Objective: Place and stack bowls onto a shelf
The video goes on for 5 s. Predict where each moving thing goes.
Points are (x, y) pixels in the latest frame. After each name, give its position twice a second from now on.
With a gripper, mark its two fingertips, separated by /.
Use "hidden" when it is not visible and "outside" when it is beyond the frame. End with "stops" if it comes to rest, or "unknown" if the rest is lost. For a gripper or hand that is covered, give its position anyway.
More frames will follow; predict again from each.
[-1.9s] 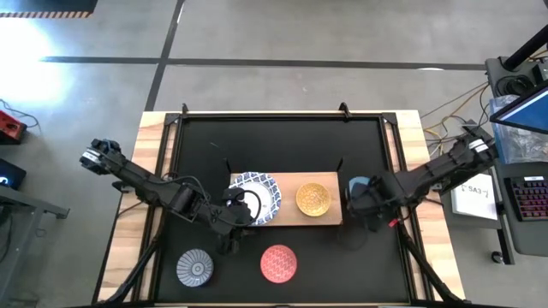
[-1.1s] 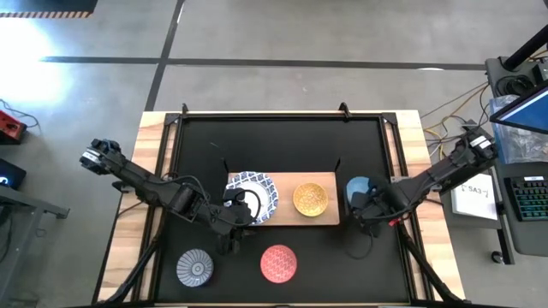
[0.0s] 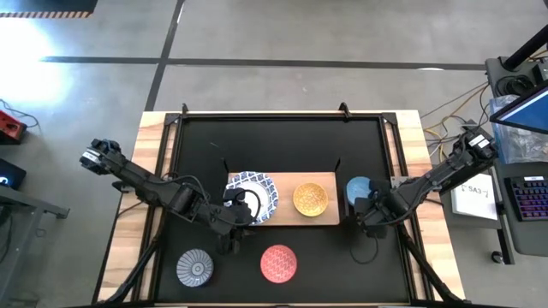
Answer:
light blue bowl: (360, 191) (360, 191) (362, 185) (364, 179) (366, 172) (368, 142) (337, 133) (318, 150) (302, 166) (303, 179) (307, 187)
right gripper: (359, 198)/(357, 211) (359, 200)/(357, 207) (360, 195)/(359, 201) (362, 188)/(360, 194) (364, 181)/(362, 187) (366, 153)/(364, 159) (342, 145)/(342, 151) (325, 161)/(325, 167) (310, 176)/(311, 182) (310, 188)/(311, 194) (313, 195)/(314, 201)

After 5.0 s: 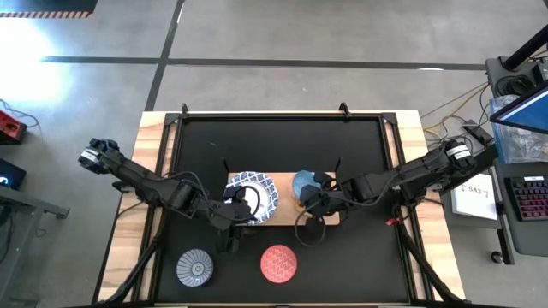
light blue bowl: (307, 187) (309, 193) (311, 197) stops
grey striped bowl: (195, 268) (195, 268) (195, 268) (195, 268) (195, 268) (195, 268) (195, 268) hidden hidden hidden (181, 268)
left gripper: (241, 214)/(236, 222) (241, 213)/(236, 221) (241, 213)/(236, 221) (240, 213)/(236, 221) (236, 217)/(230, 226) (218, 235)/(205, 246) (202, 250)/(184, 261) (199, 255)/(180, 268) (201, 258)/(186, 271) (198, 262)/(190, 269) (190, 266)/(186, 270)
right gripper: (313, 195)/(314, 201) (315, 200)/(315, 206) (315, 203)/(317, 209) (316, 202)/(318, 210) (317, 200)/(319, 210) (317, 200)/(319, 210) (318, 201)/(321, 211) stops

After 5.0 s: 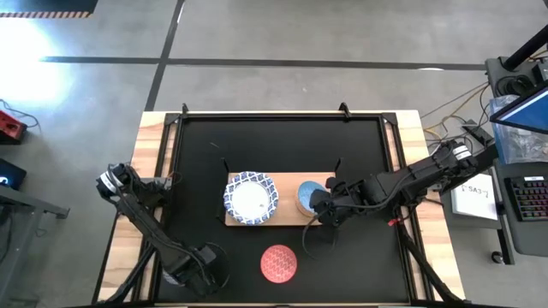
grey striped bowl: (181, 268) (178, 270) hidden (253, 284) (280, 295) (281, 271) (279, 244) (283, 251) (289, 256) (292, 259) (293, 261)
left gripper: (190, 266)/(186, 270) (187, 269)/(182, 274) (207, 275)/(203, 280) (241, 284)/(237, 288) (265, 292)/(260, 296) (268, 270)/(263, 274) (268, 245)/(263, 248) (271, 251)/(266, 254) (275, 255)/(270, 258) stops
right gripper: (319, 204)/(324, 214) (318, 203)/(323, 214) (317, 202)/(323, 214) (311, 216)/(320, 233) (307, 262)/(314, 275) (305, 243)/(315, 255) (303, 219)/(316, 231) (299, 228)/(313, 240) (300, 239)/(314, 252) (301, 246)/(314, 260) (303, 249)/(315, 264)

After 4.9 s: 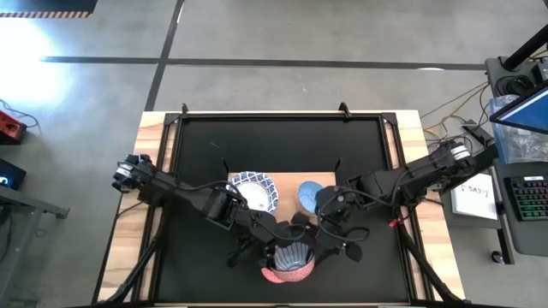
grey striped bowl: (293, 261) (294, 260) (295, 257) (297, 245) (302, 229) (305, 215) (305, 205) (306, 196) (308, 188) (312, 186) (312, 194)
left gripper: (278, 257)/(273, 260) (279, 255)/(274, 258) (280, 252)/(275, 256) (284, 242)/(278, 246) (290, 227)/(285, 230) (293, 212)/(288, 215) (294, 203)/(289, 207) (295, 195)/(290, 201) (295, 190)/(289, 201) (290, 195)/(281, 212) (285, 199)/(277, 217)
right gripper: (302, 249)/(314, 264) (305, 249)/(316, 264) (306, 247)/(318, 264) (306, 237)/(318, 253) (310, 218)/(322, 234) (312, 205)/(323, 222) (313, 197)/(322, 212) (314, 191)/(320, 200) (316, 185)/(321, 191) (320, 185)/(325, 190) (320, 193)/(326, 198)

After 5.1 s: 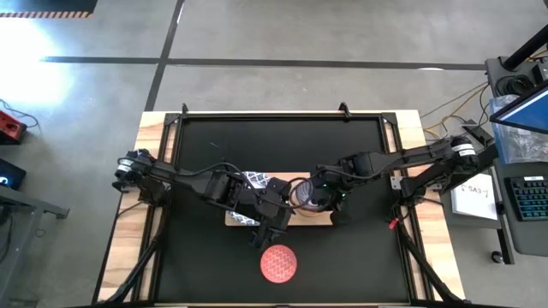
red patterned bowl: (278, 264) (278, 264) (278, 264) (278, 264) (278, 264) (278, 264) (278, 264) (278, 264) (279, 264) (287, 261) (299, 257)
left gripper: (284, 199)/(277, 217) (283, 200)/(276, 218) (285, 218)/(274, 234) (279, 248)/(265, 261) (276, 258)/(262, 271) (276, 260)/(261, 273) (273, 263)/(263, 273) (270, 266)/(265, 271) (270, 266)/(265, 271) (278, 263)/(272, 268) (289, 259)/(284, 264)
right gripper: (320, 195)/(325, 200) (319, 190)/(325, 195) (319, 192)/(325, 199) (319, 193)/(326, 204) (320, 196)/(327, 209) (322, 197)/(329, 211) (322, 198)/(329, 211) (322, 198)/(329, 211) (322, 198)/(329, 211) (323, 207)/(331, 222) (325, 223)/(334, 240)

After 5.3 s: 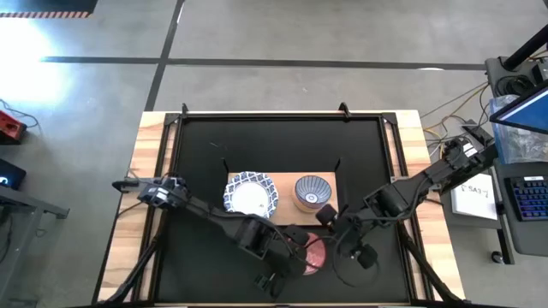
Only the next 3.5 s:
red patterned bowl: (307, 254) (318, 247) (320, 248) (322, 246) (325, 233) (324, 215) (320, 198) (315, 183)
left gripper: (296, 256)/(291, 261) (307, 249)/(302, 254) (310, 249)/(305, 254) (312, 246)/(307, 252) (313, 235)/(308, 240) (313, 219)/(308, 225) (310, 205)/(305, 211) (308, 197)/(302, 210)
right gripper: (326, 233)/(337, 251) (325, 237)/(335, 256) (326, 239)/(336, 257) (330, 242)/(337, 253) (335, 234)/(339, 240) (334, 217)/(338, 222) (328, 200)/(333, 205) (324, 185)/(328, 190)

